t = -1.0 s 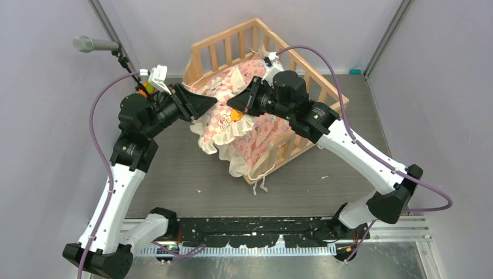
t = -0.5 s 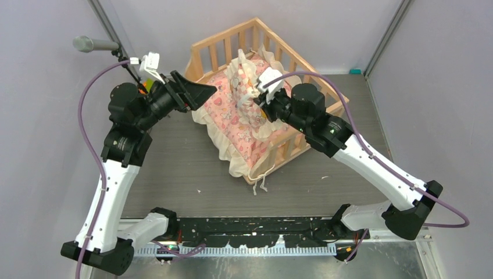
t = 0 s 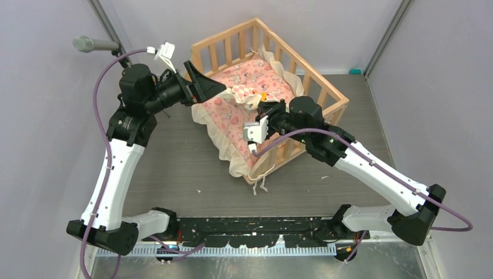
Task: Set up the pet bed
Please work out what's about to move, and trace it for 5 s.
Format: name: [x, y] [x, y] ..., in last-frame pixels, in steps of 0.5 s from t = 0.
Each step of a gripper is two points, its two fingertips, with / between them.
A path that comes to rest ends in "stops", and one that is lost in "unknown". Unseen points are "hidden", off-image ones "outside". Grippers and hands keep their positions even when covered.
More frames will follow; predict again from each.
frilled checkered pillow with ducks: [253, 99] [257, 103] [257, 107] [257, 107] [251, 104] [234, 77] [233, 69] stops
robot's left gripper: [211, 89]/[226, 86] [220, 106]/[229, 95] [227, 108]/[228, 92] [235, 118]/[235, 101] [239, 106]/[239, 106] [223, 81]/[223, 81] [227, 66]/[228, 66] [229, 68]/[230, 67] [224, 72]/[231, 68] [210, 74]/[222, 66] [233, 80]/[246, 78]
robot's right gripper: [257, 103]/[257, 103] [259, 110]/[259, 110] [260, 113]/[260, 113] [258, 113]/[258, 113] [256, 121]/[252, 113] [280, 120]/[291, 101] [286, 126]/[300, 107] [284, 130]/[297, 111] [283, 133]/[295, 114] [285, 133]/[297, 114] [305, 123]/[322, 108]

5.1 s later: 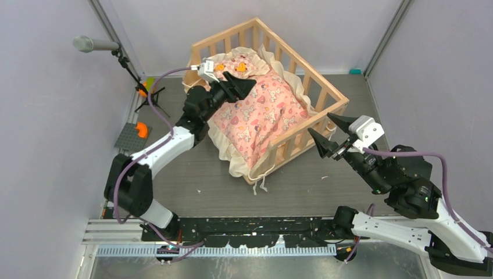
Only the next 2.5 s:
robot's left gripper: [244, 83]/[255, 81] [266, 106]/[274, 104] [268, 117]/[277, 116] [254, 90]/[268, 93] [186, 138]/[209, 138] [175, 149]/[200, 149]
robot's right gripper: [307, 127]/[324, 113] [308, 136]/[324, 123] [311, 137]/[328, 124] [314, 118]/[334, 109] [329, 114]/[354, 112] [332, 89]/[357, 92]

